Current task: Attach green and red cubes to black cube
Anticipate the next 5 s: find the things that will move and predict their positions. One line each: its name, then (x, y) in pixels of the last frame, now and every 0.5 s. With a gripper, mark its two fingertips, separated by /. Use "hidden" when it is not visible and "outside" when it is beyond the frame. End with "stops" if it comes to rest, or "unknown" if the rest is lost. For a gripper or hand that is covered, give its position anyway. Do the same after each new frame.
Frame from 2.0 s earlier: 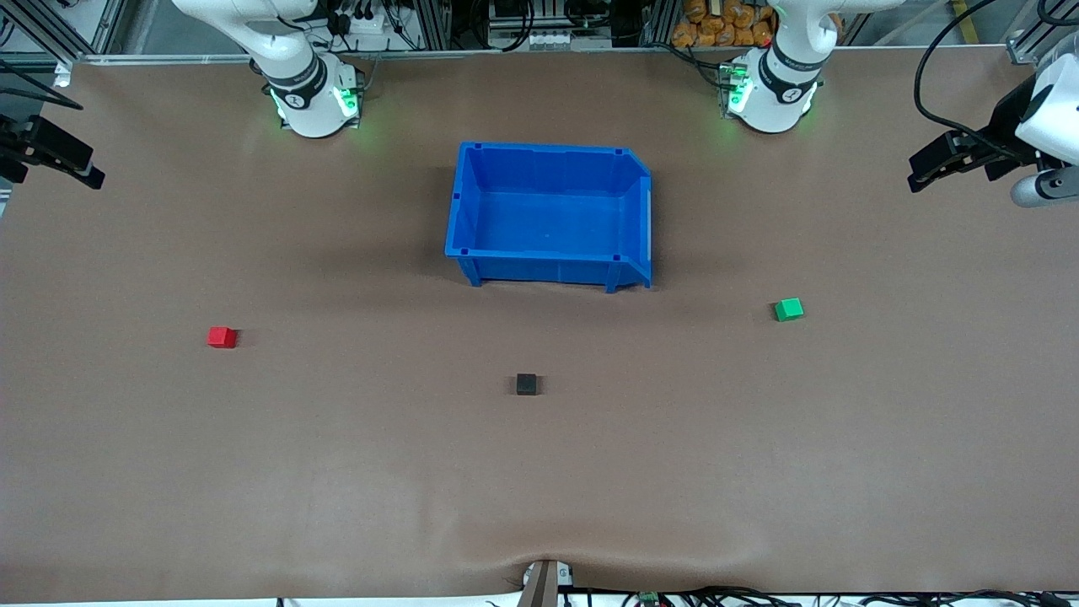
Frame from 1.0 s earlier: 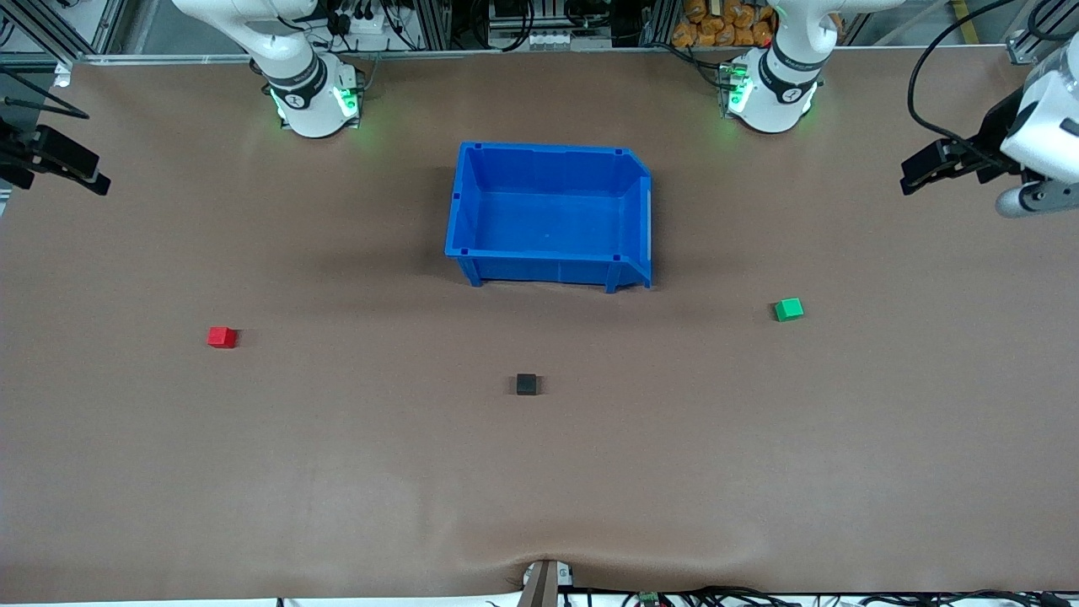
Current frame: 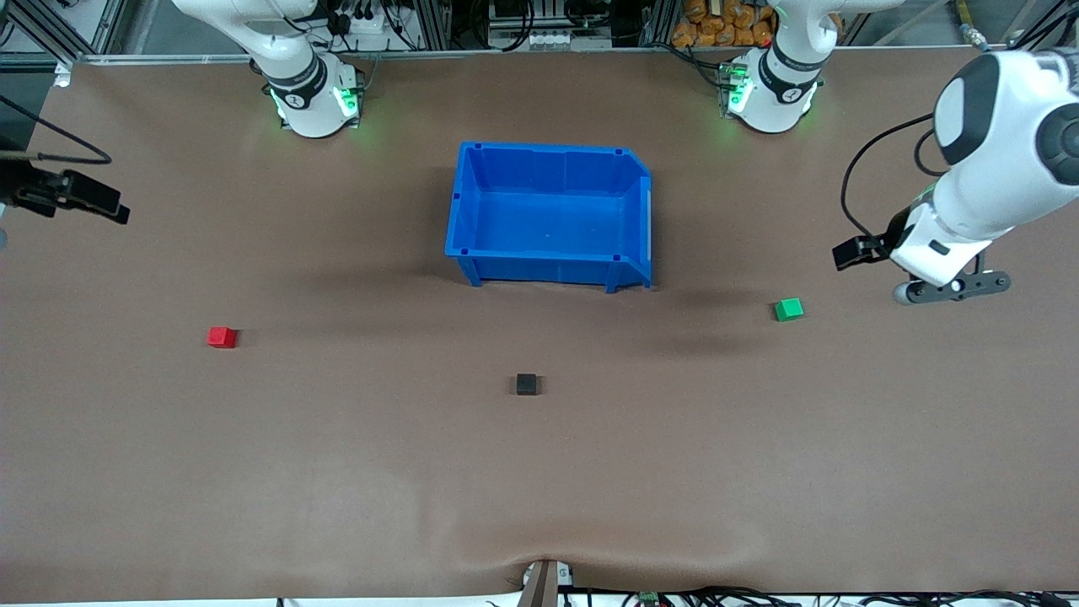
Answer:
red cube: (221, 337) (221, 337) (221, 337) (221, 337) (221, 337) (221, 337) (223, 337) (240, 333) (326, 335) (399, 371) (454, 389)
green cube: (787, 309) (787, 309) (787, 309) hidden hidden hidden hidden (786, 317) (751, 343) (741, 352) (737, 354)
robot's left gripper: (844, 268)/(901, 259) (817, 283)/(868, 276) (798, 306)/(844, 299) (783, 320)/(827, 314) (780, 323)/(822, 316) (780, 322)/(818, 316) (785, 321)/(808, 317) (788, 328)/(804, 323) (756, 358)/(767, 345) (746, 366)/(756, 352) (746, 367)/(752, 351)
robot's right gripper: (57, 210)/(124, 215) (75, 229)/(137, 236) (98, 225)/(153, 236) (144, 277)/(193, 287) (169, 321)/(213, 331) (189, 343)/(231, 348) (205, 338)/(229, 340) (221, 330)/(238, 335) (321, 327)/(333, 342) (397, 362)/(399, 382) (457, 380)/(455, 400)

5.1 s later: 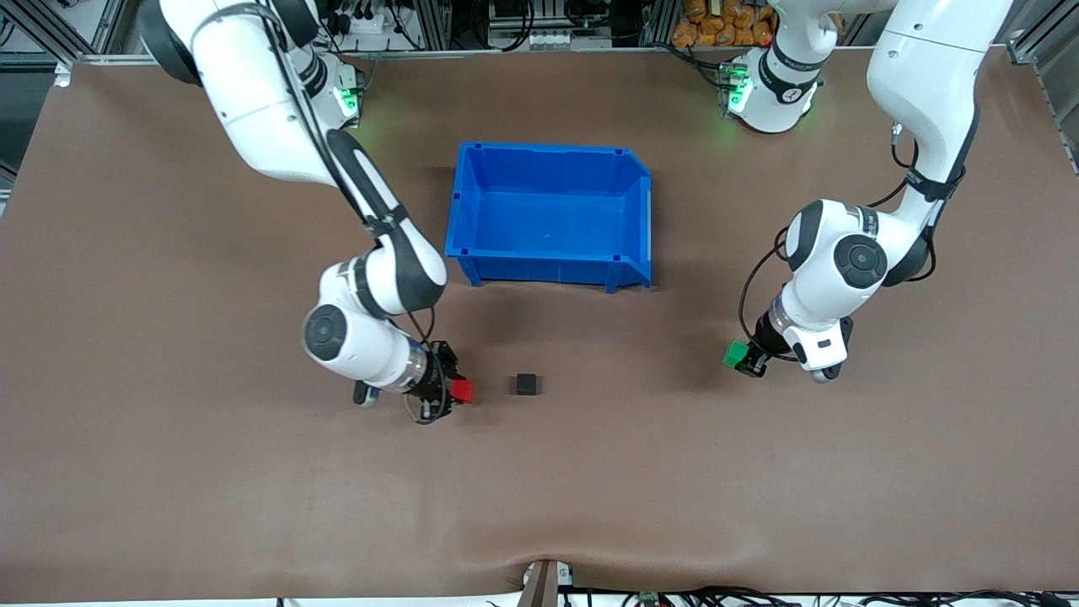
red cube: (460, 391) (499, 386) (516, 382) (523, 379) stops
green cube: (737, 354) (729, 358) (702, 363) (671, 368) (646, 375) (624, 380) (600, 389) (582, 387) (572, 384) (568, 383) (563, 377)
robot's left gripper: (745, 368)/(751, 352) (738, 370)/(741, 352) (723, 374)/(722, 355) (679, 377)/(676, 358) (655, 384)/(652, 365) (632, 385)/(631, 365) (610, 397)/(609, 377) (592, 396)/(592, 377) (583, 393)/(584, 375) (580, 391)/(579, 373) (571, 384)/(572, 366)
robot's right gripper: (462, 381)/(460, 400) (499, 375)/(496, 394) (523, 368)/(521, 388) (481, 368)/(486, 412) (339, 335)/(365, 380) (177, 281)/(232, 308) (54, 221)/(126, 224) (59, 190)/(130, 191) (0, 187)/(83, 188) (7, 197)/(88, 199) (8, 195)/(89, 197)

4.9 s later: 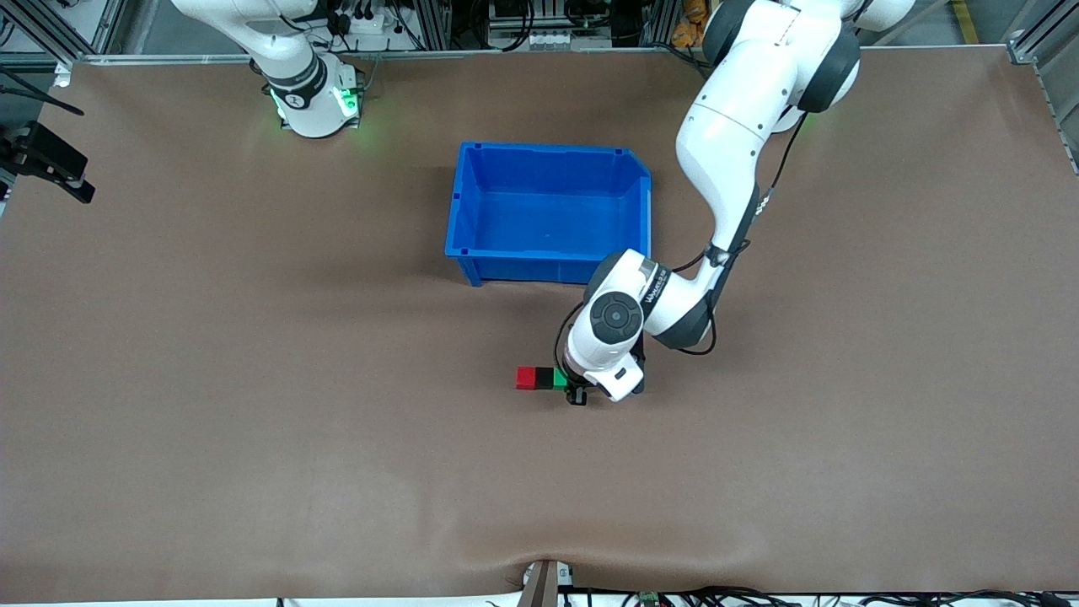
robot's left gripper: (572, 385)/(573, 367) (573, 381)/(573, 363) (574, 372)/(574, 354) (579, 383)/(582, 342) (634, 352)/(668, 310) (744, 302)/(797, 266) (888, 272)/(953, 252) (916, 253)/(981, 232) (916, 215)/(981, 195) (897, 192)/(964, 179) (928, 190)/(1003, 186)

